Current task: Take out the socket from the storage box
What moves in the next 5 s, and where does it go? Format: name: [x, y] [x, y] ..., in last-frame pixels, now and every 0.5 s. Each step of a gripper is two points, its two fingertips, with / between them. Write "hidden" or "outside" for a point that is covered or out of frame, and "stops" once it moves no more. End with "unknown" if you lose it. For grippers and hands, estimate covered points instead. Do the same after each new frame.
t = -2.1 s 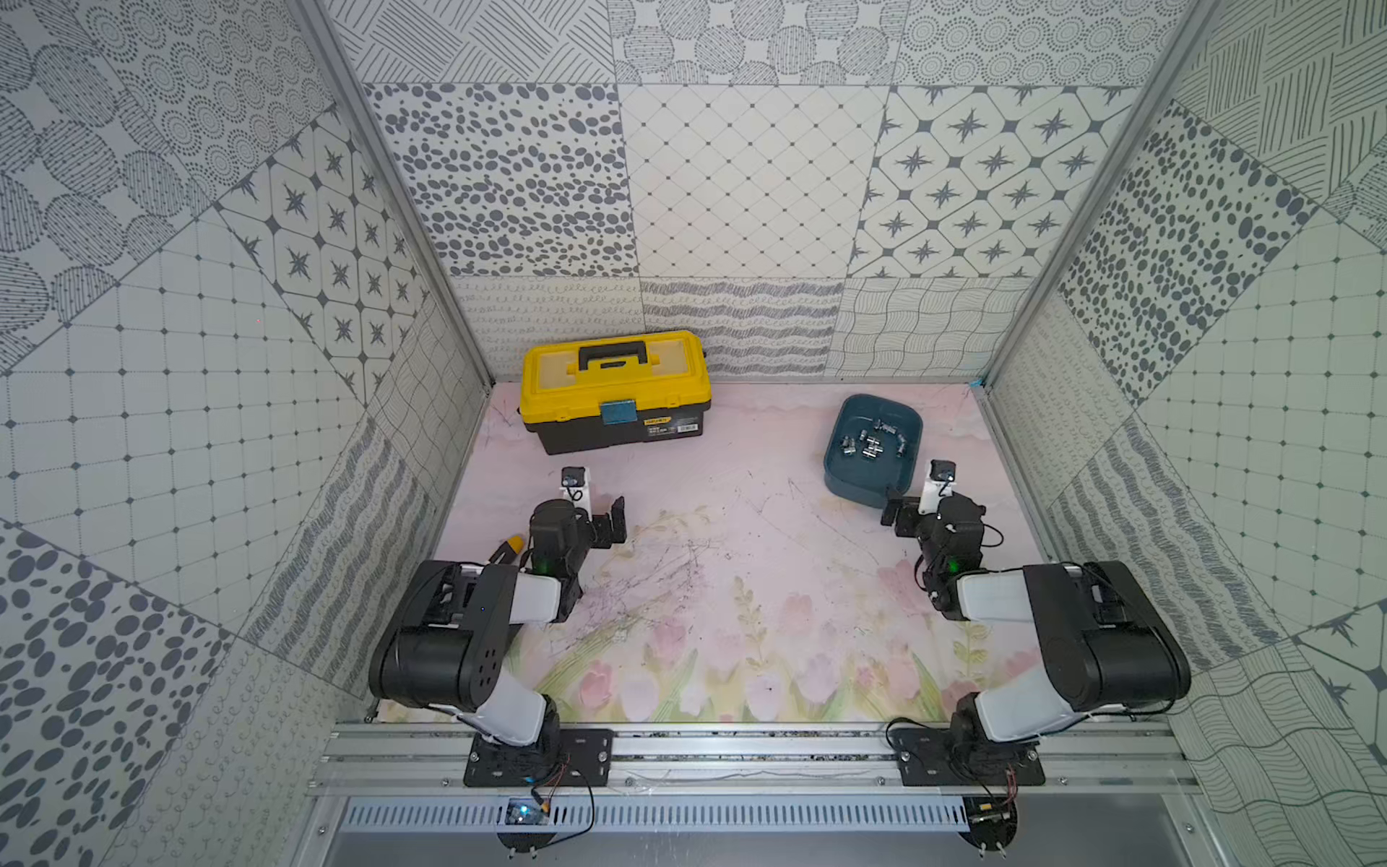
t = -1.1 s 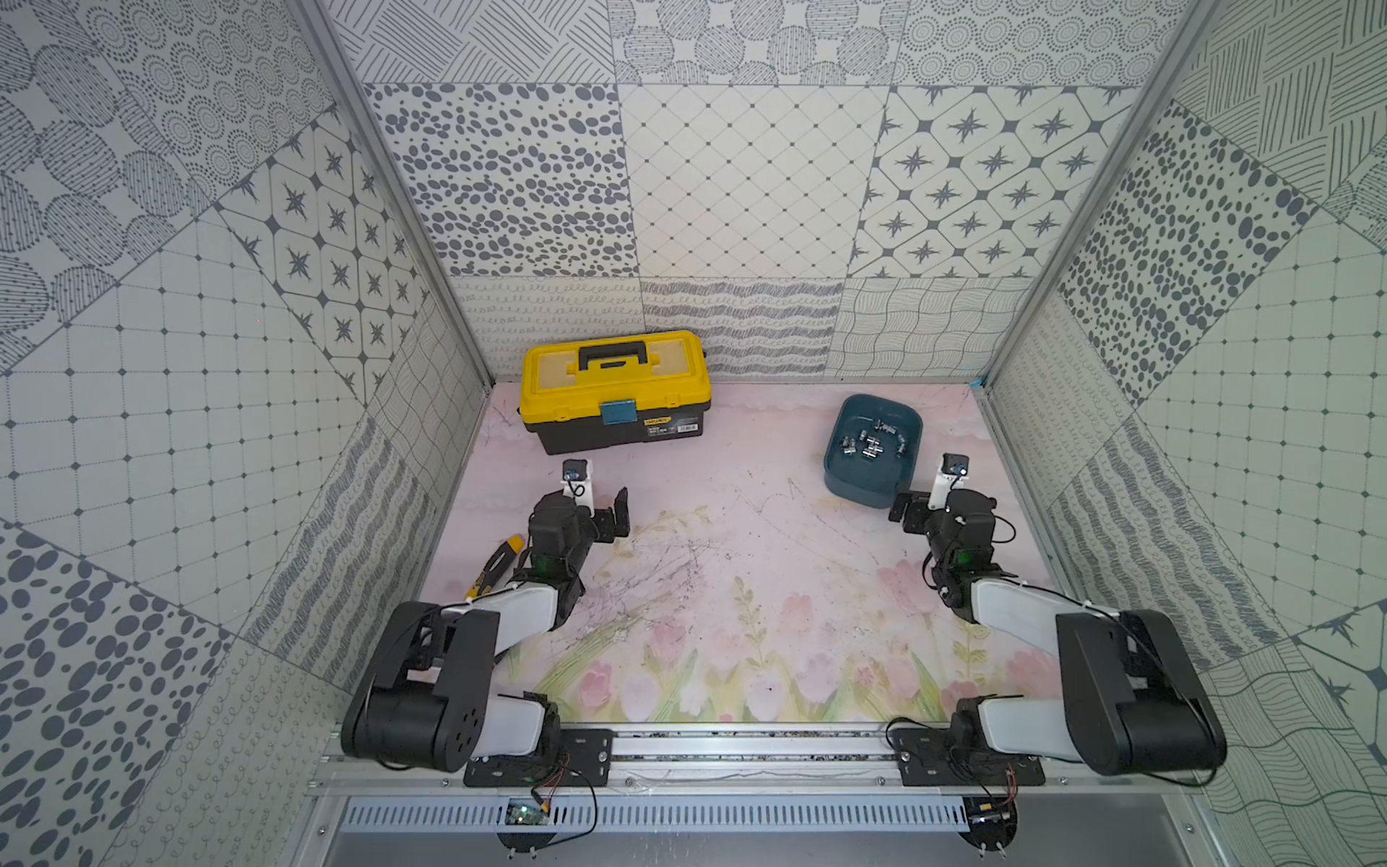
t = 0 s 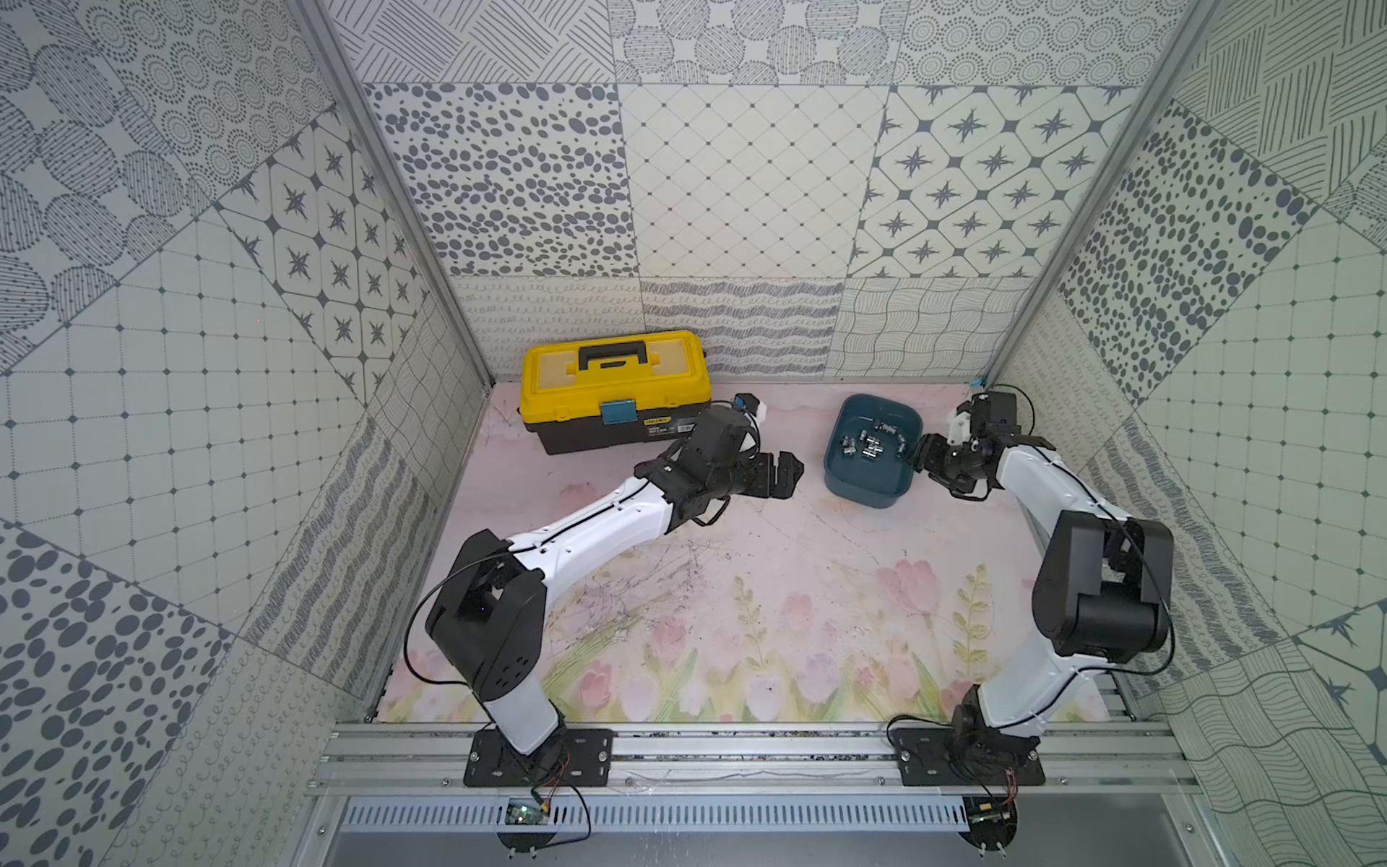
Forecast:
dark teal storage box: [873, 449] [871, 449] [862, 453] [840, 479] [816, 515] [796, 532] [782, 535] stops
small metal socket: [871, 451] [870, 451] [863, 453] [842, 473] [821, 505] [815, 518] hidden hidden hidden hidden hidden
small metal socket: [878, 447] [877, 447] [870, 450] [853, 471] [833, 504] [826, 518] hidden hidden hidden hidden hidden
small metal socket: [869, 442] [867, 442] [858, 446] [835, 468] [814, 499] [808, 512] hidden hidden hidden hidden hidden
robot's left gripper: [754, 464]/[802, 469] [763, 476]/[810, 480] [764, 472]/[811, 476] [757, 485]/[805, 488] [762, 507]/[810, 513] [765, 529]/[813, 539] [760, 538]/[802, 548] [763, 542]/[794, 550] [765, 540]/[792, 548] stops
robot's right gripper: [906, 460]/[931, 473] [902, 459]/[916, 465] [901, 465]/[903, 466] [876, 491]/[878, 491] [861, 527]/[864, 528] [833, 543]/[836, 544] [819, 549]/[827, 552] [816, 552]/[828, 555] [834, 544]/[849, 548] stops

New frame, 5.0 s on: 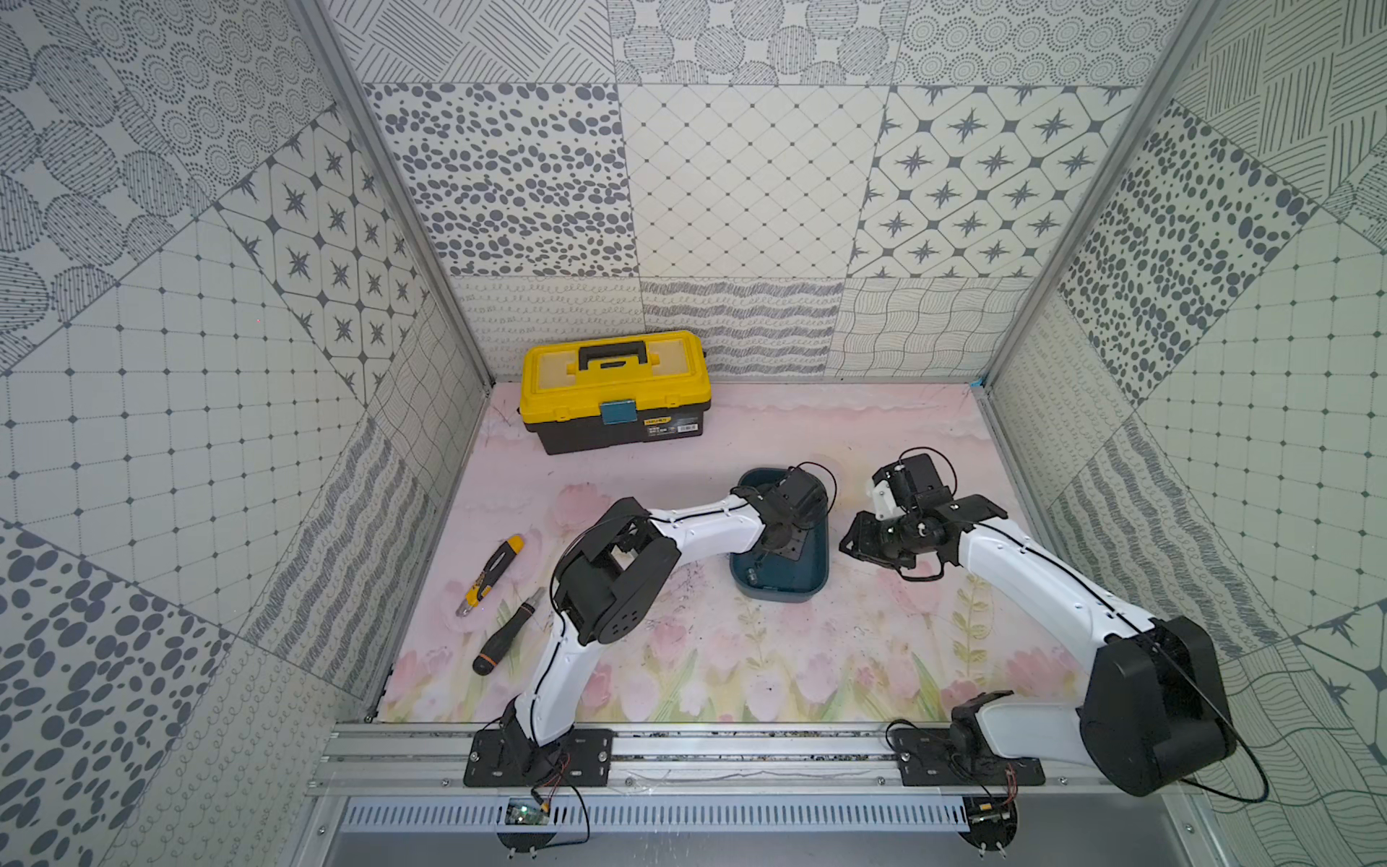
robot's left gripper: [774, 534]/[793, 542] [776, 535]/[790, 539] [777, 521]/[791, 525] [730, 489]/[745, 491] [676, 520]/[691, 520] [669, 533]/[682, 532] [664, 532]/[687, 529] [656, 514]/[686, 510] [632, 487]/[674, 480] stops
robot's right gripper: [841, 547]/[856, 552] [841, 547]/[856, 552] [840, 539]/[854, 543] [837, 523]/[851, 526] [819, 524]/[833, 526] [800, 526]/[814, 526] [796, 525]/[811, 525] [782, 520]/[798, 519] stops

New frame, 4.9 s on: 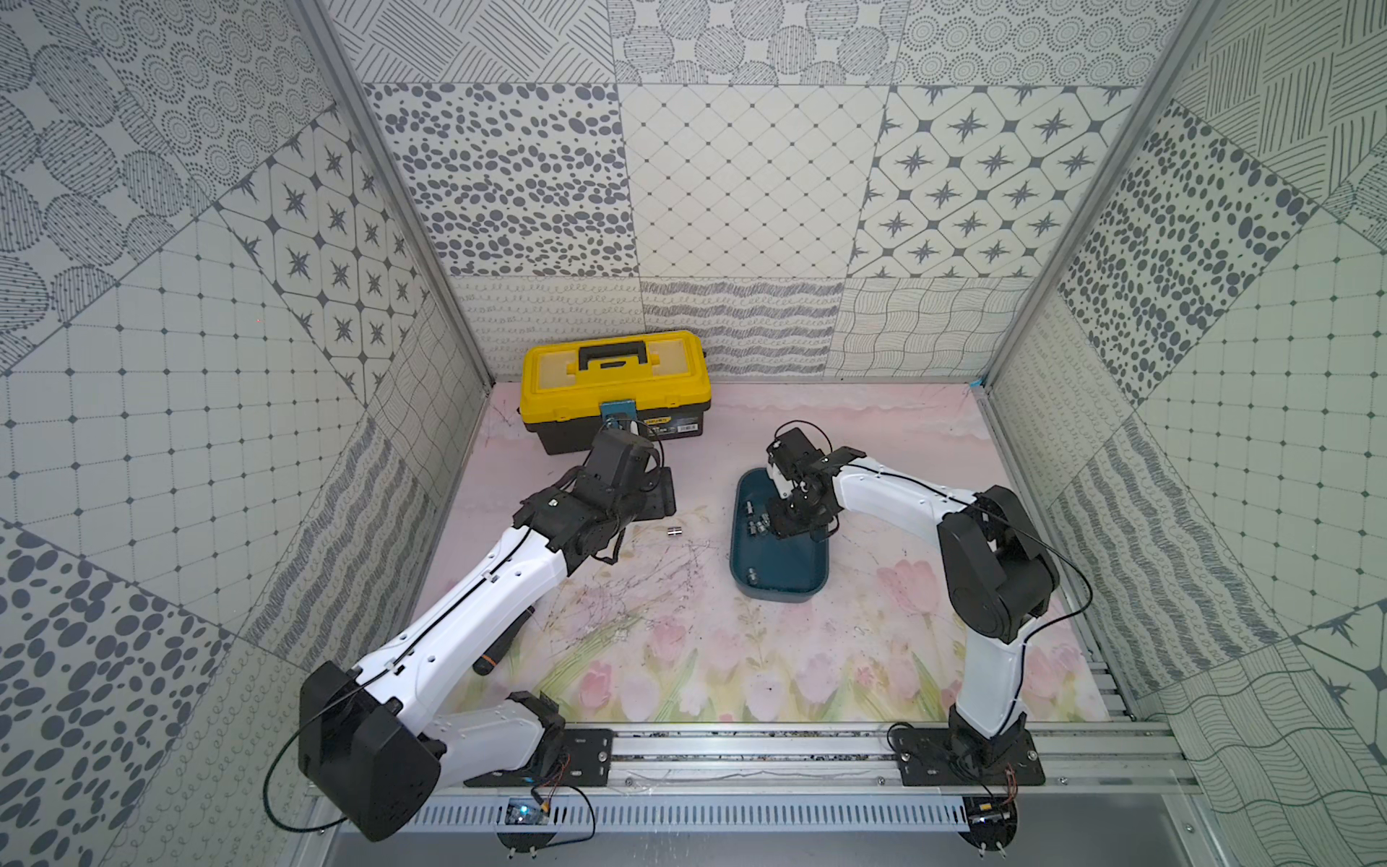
small metal socket: hidden hidden hidden hidden hidden hidden hidden [816, 531] [851, 531] stops
robot's right gripper: [774, 529]/[796, 524] [777, 527]/[798, 522] [776, 531]/[797, 526] [777, 535]/[798, 531] [785, 543]/[805, 541] [791, 546]/[797, 545] [790, 547]/[796, 546] [822, 500]/[828, 500] [860, 513]/[866, 513] [852, 524]/[857, 524] [850, 526]/[856, 526]

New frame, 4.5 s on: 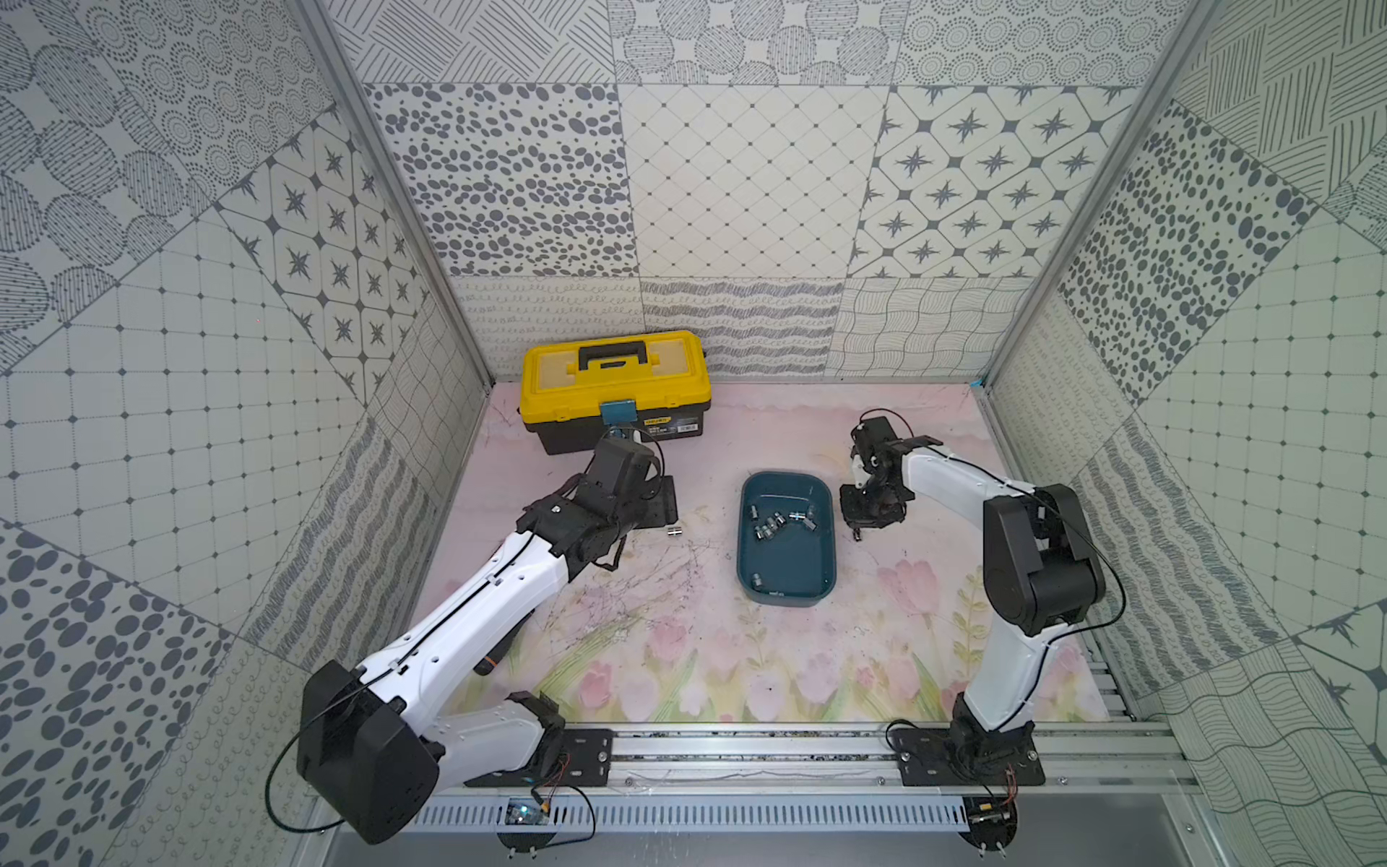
robot's left gripper: [627, 495]/[672, 491] [627, 495]/[672, 491] [628, 494]/[673, 490] [668, 482]/[712, 482] [756, 500]/[798, 509] [786, 513]/[819, 523] [777, 519]/[808, 529] [774, 519]/[806, 533] [776, 513]/[806, 527] stops
robot's right gripper: [852, 524]/[857, 524] [850, 526]/[856, 526] [849, 525]/[864, 525] [857, 506]/[876, 507] [868, 521]/[888, 524] [871, 535]/[891, 538] stops

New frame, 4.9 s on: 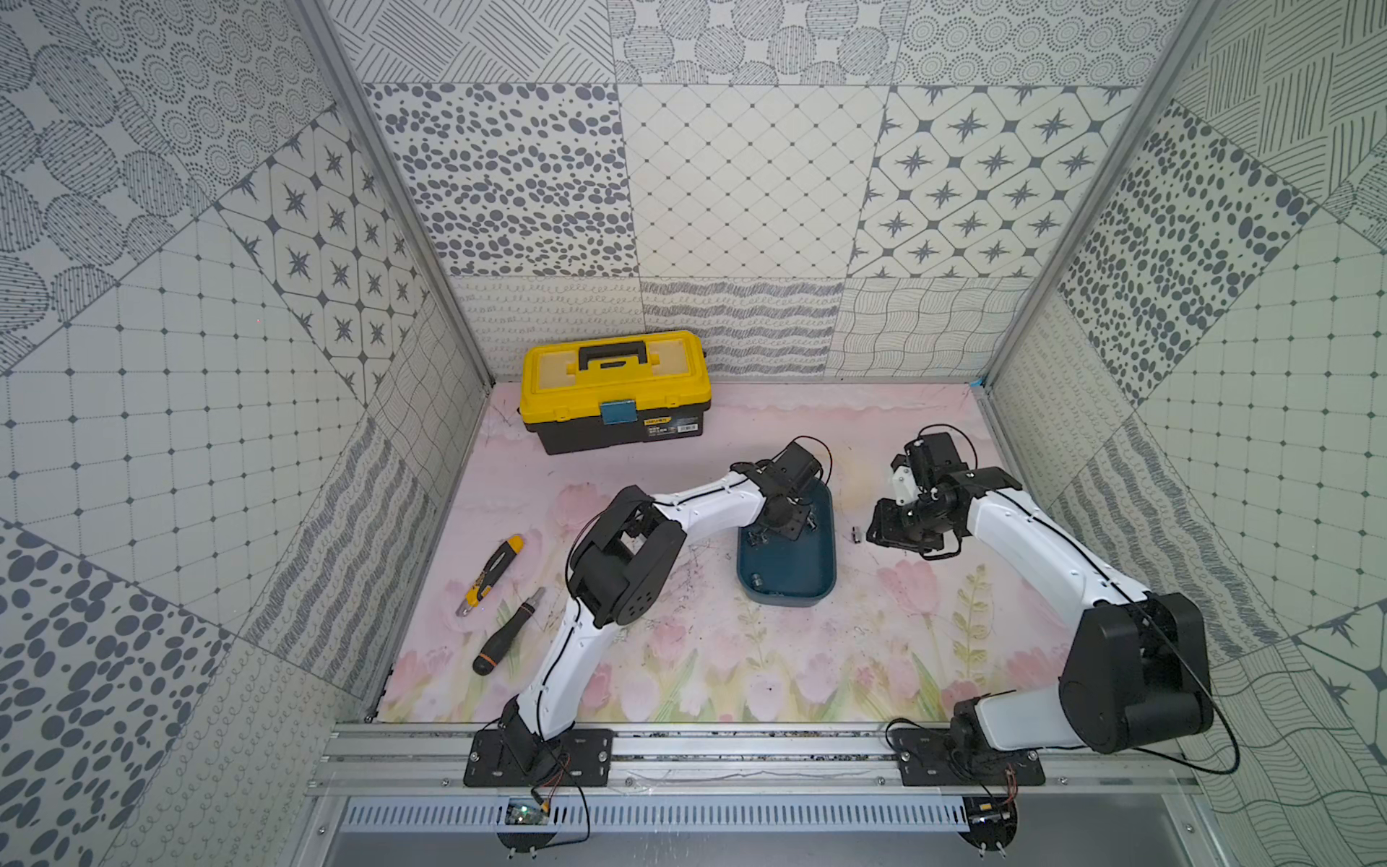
small metal socket: hidden hidden hidden hidden hidden hidden hidden [719, 524] [690, 523] stops
robot's left gripper: [780, 519]/[796, 526] [778, 516]/[794, 523] [774, 514]/[800, 523] [772, 526]/[797, 536] [773, 529]/[796, 539] [780, 527]/[792, 533] [778, 521]/[792, 526] [727, 500]/[741, 503] [682, 515]/[696, 515] stops
robot's right gripper: [869, 537]/[889, 541] [869, 536]/[889, 540] [868, 532]/[888, 536] [868, 532]/[888, 536] [867, 531]/[887, 535] [867, 532]/[887, 536] [865, 532]/[885, 536] [830, 521]/[849, 523] [797, 535]/[816, 536] [784, 547]/[804, 545] [778, 544]/[798, 544]

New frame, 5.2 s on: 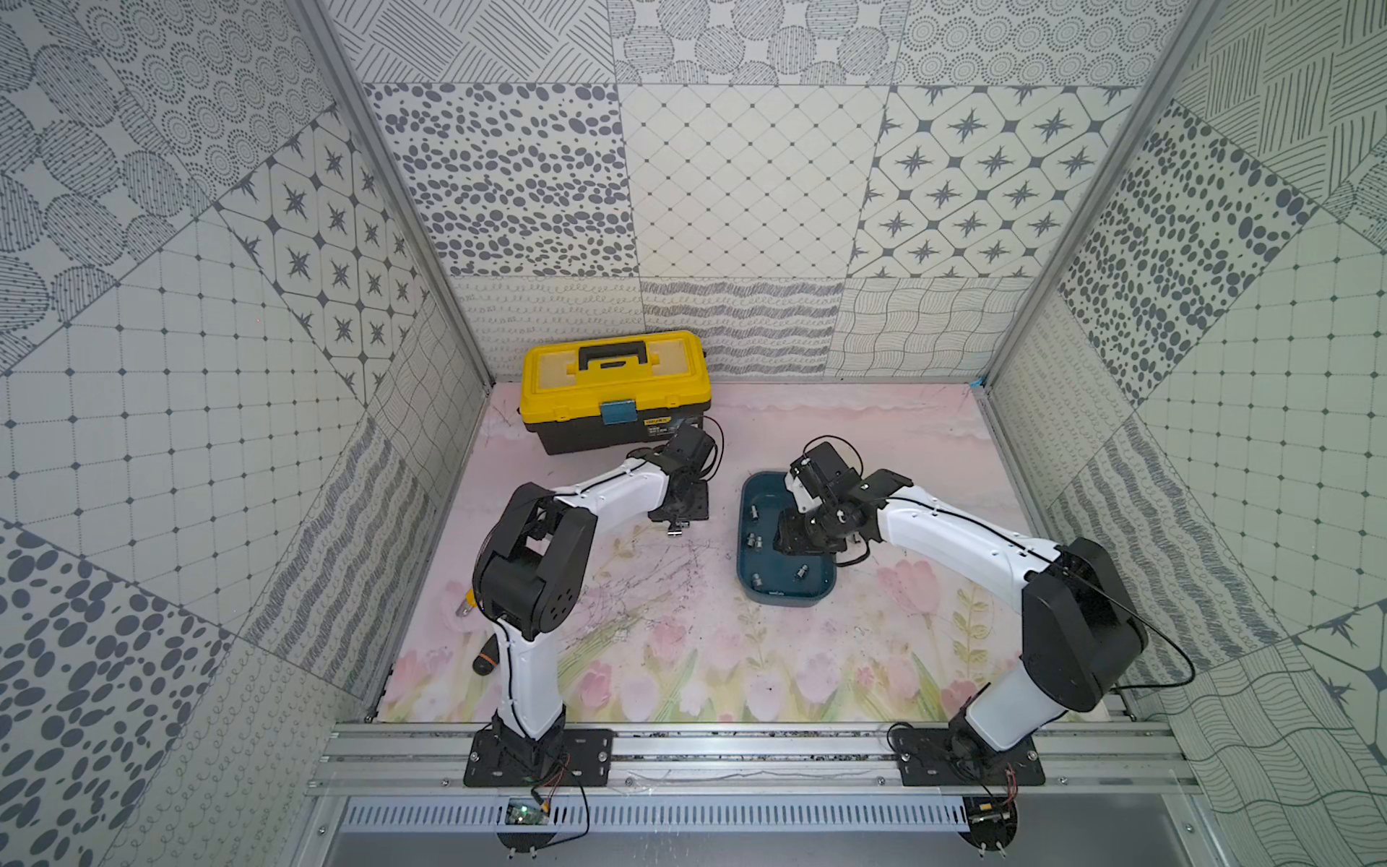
robot's left gripper: [671, 511]/[700, 510] [666, 488]/[702, 486] [661, 484]/[700, 481] [655, 491]/[696, 487] [654, 496]/[695, 492] [653, 498]/[694, 495] [652, 501]/[693, 498] [653, 502]/[694, 498] stops
robot's right gripper: [774, 546]/[793, 547] [762, 546]/[782, 547] [758, 544]/[782, 544] [757, 544]/[782, 544] [756, 549]/[782, 547] [755, 546]/[779, 542] [756, 540]/[775, 536] [765, 541]/[773, 539] [775, 529]/[782, 528] [848, 490]/[856, 490] [866, 522]/[875, 522]

